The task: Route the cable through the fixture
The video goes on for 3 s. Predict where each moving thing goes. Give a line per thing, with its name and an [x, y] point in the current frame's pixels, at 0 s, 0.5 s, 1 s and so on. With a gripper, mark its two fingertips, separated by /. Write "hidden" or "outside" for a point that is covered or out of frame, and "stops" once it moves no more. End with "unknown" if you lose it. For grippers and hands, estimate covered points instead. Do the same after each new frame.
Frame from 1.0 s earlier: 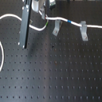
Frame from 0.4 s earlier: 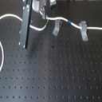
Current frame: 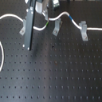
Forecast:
white cable: [49, 19] [52, 20] [54, 20] [52, 20] [51, 20] [51, 20] [52, 20]
robot gripper: [47, 20]/[47, 18] [51, 21]/[52, 19] [53, 22]/[54, 20] [52, 21]/[52, 19] [50, 21]/[50, 19] [49, 21]/[50, 19] [51, 22]/[51, 20]

